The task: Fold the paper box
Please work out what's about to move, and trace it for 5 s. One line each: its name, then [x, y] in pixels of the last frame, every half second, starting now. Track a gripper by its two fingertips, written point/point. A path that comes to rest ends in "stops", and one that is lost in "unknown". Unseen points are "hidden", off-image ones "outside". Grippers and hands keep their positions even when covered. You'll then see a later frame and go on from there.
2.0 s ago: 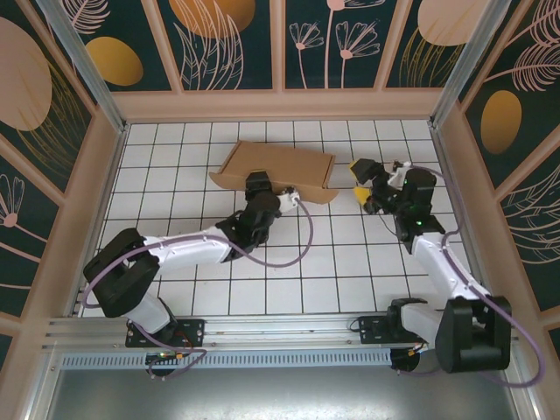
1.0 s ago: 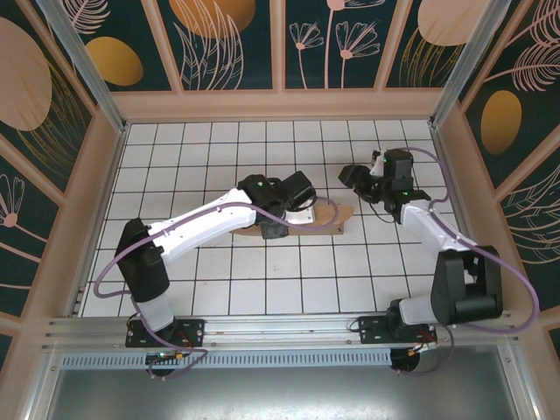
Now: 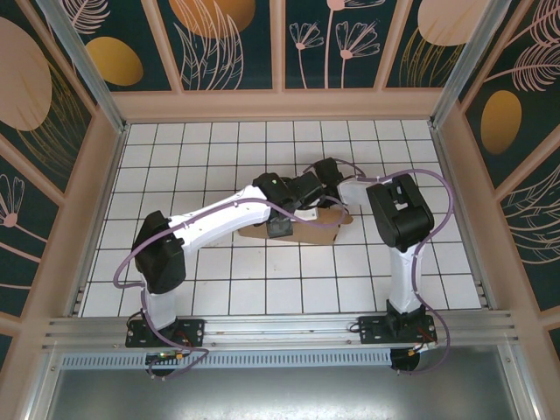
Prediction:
robot's left gripper: [274, 203]/[278, 227] [276, 189]/[282, 222] [269, 173]/[286, 206] [262, 187]/[286, 211] [304, 256]/[307, 261] [318, 260]/[318, 260] [319, 259]/[319, 259] [320, 248]/[320, 248] [320, 239]/[320, 239] [321, 234]/[321, 234] [318, 243]/[324, 254]
robot's right gripper: [280, 216]/[281, 217] [280, 210]/[282, 212] [288, 189]/[294, 192] [274, 198]/[277, 199] [338, 166]/[342, 168] [366, 170]/[370, 173] [368, 180]/[372, 182] [370, 180]/[374, 183] [368, 182]/[372, 185] [367, 180]/[372, 182] [361, 164]/[371, 164]

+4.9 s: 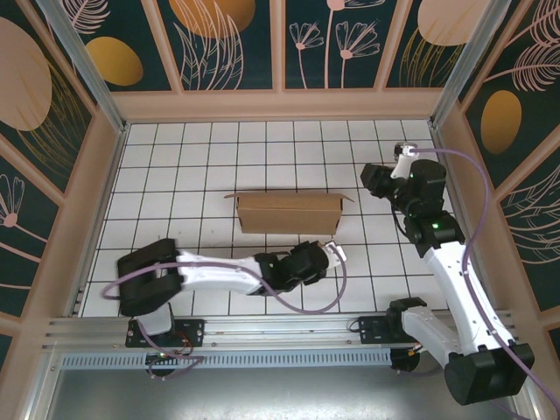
robot's left gripper: [320, 247]/[324, 255] [249, 198]/[263, 212] [203, 184]/[223, 201] [218, 185]/[231, 203] [223, 185]/[232, 198] [229, 186]/[233, 192] [232, 190]/[233, 190] stops
robot's right gripper: [365, 166]/[375, 167] [342, 177]/[350, 170] [337, 178]/[346, 168] [337, 183]/[346, 172] [339, 185]/[346, 177] [340, 186]/[347, 180] [340, 192]/[346, 183] [342, 197]/[346, 189] [344, 206]/[348, 198] [346, 200]/[347, 199] [342, 200]/[342, 199]

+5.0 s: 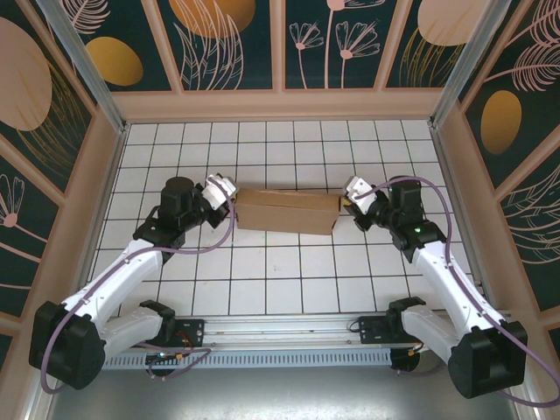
brown cardboard box: [287, 211] [290, 207] [292, 205] [293, 204] [295, 205] stops
robot's left gripper: [233, 192]/[233, 192] [237, 194]/[237, 194] [240, 189]/[241, 189] [242, 187]/[242, 187] [243, 192]/[243, 192] [244, 196]/[244, 196] [247, 196]/[247, 196] [246, 196]/[249, 197] [243, 207]/[253, 210] [240, 190]/[251, 191] [242, 202]/[251, 200]
robot's right gripper: [343, 200]/[344, 199] [342, 191]/[342, 191] [342, 189]/[343, 189] [344, 186]/[344, 186] [345, 191]/[345, 191] [343, 200]/[349, 199] [343, 180]/[356, 177] [347, 190]/[354, 190] stops

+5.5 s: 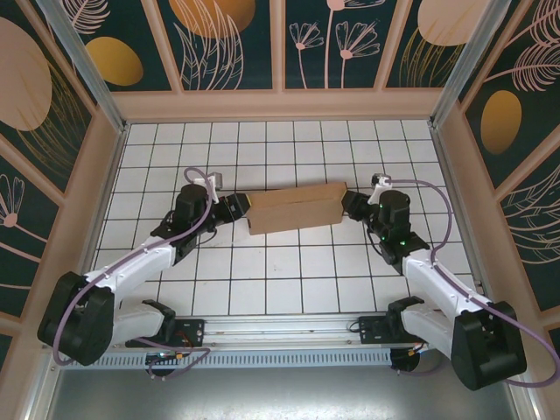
brown cardboard box: [296, 208] [291, 211] [282, 216] [278, 226] [277, 227] [278, 204] [280, 188] stops
robot's left gripper: [238, 203]/[248, 200] [235, 200]/[244, 198] [230, 234]/[238, 232] [218, 219]/[236, 215] [222, 226]/[236, 222] [232, 203]/[240, 199] [231, 190]/[243, 184] [208, 173]/[235, 167] [159, 196]/[192, 192] [140, 197]/[171, 189] [153, 191]/[184, 188]
robot's right gripper: [345, 194]/[352, 195] [343, 200]/[348, 201] [330, 233]/[334, 232] [327, 223]/[339, 223] [321, 225]/[330, 227] [319, 200]/[324, 201] [317, 185]/[325, 188] [321, 167]/[346, 173] [354, 178]/[386, 181] [378, 201]/[409, 206] [385, 184]/[415, 190]

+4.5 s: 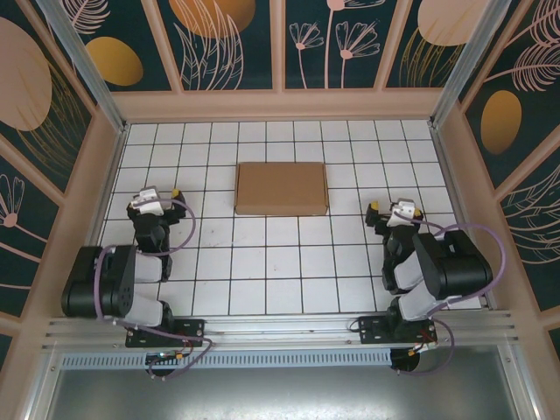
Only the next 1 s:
robot's left gripper: [142, 198]/[173, 190] [153, 191]/[184, 188] [153, 191]/[184, 188]
robot's right gripper: [378, 202]/[409, 207] [385, 184]/[415, 191] [380, 187]/[409, 192]

